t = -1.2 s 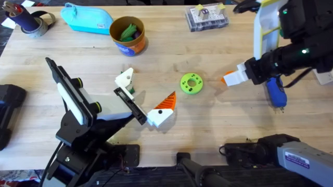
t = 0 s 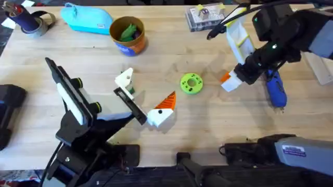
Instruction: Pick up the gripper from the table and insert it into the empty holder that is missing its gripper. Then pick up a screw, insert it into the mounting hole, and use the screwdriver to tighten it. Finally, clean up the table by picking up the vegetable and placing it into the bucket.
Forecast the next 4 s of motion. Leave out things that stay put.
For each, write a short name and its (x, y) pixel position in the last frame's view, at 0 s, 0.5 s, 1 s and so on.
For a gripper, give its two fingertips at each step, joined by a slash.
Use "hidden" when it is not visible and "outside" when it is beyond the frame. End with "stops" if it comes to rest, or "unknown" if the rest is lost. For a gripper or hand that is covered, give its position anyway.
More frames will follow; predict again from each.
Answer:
orange gripper finger piece: (227, 78) (228, 77) (228, 71) (211, 66) (180, 74) (159, 79) (152, 79) (147, 77) (142, 75)
right gripper: (222, 82)/(225, 75) (224, 79)/(226, 75) (226, 73)/(227, 68) (212, 68)/(213, 62) (180, 74)/(179, 70) (158, 78)/(156, 74) (150, 78)/(149, 74) (144, 76)/(143, 72) (139, 74)/(137, 70)

